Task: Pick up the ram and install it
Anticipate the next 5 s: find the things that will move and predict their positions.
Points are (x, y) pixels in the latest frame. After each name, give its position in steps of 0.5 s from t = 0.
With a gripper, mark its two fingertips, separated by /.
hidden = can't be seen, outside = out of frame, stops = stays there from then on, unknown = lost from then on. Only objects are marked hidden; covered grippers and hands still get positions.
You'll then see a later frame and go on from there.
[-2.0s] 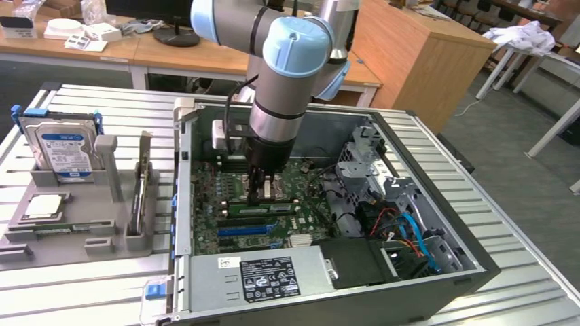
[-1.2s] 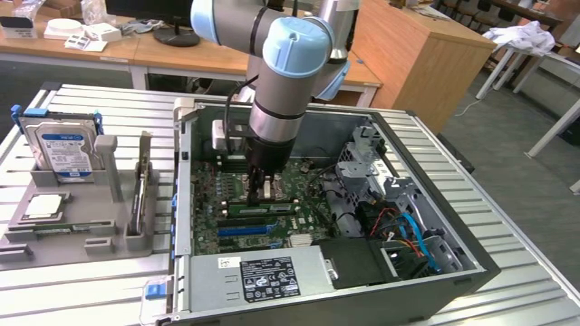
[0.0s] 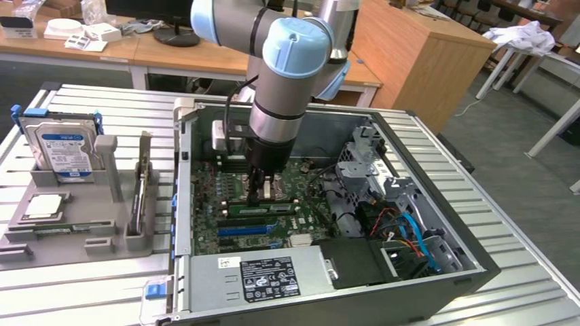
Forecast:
black robot gripper: (253, 206)/(253, 204) (253, 207)/(253, 204) (253, 207)/(253, 204) (253, 207)/(253, 204) (253, 206)/(253, 204) (253, 205)/(253, 202) (254, 202)/(254, 199) (255, 199)/(255, 196) (255, 196)/(255, 193) (256, 192)/(256, 190) (257, 189)/(257, 187)

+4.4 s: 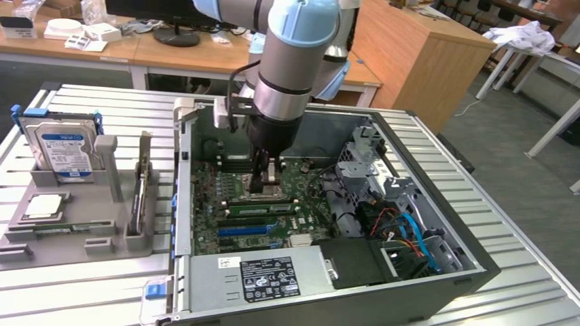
black robot gripper: (256, 193)/(256, 190) (256, 190)/(256, 187) (257, 187)/(257, 185) (258, 184)/(258, 182) (259, 181)/(259, 179) (259, 178)/(259, 176) (260, 175)/(260, 173) (261, 172)/(261, 170) (262, 169)/(262, 166) (263, 166)/(263, 163) (263, 164)/(263, 161)

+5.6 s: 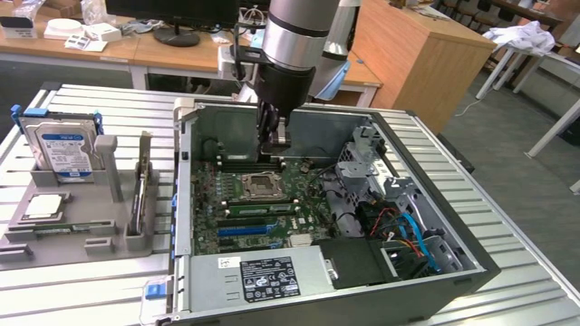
black robot gripper: (263, 162)/(263, 159) (266, 163)/(266, 160) (270, 163)/(270, 160) (274, 163)/(274, 161) (278, 164)/(278, 161) stops

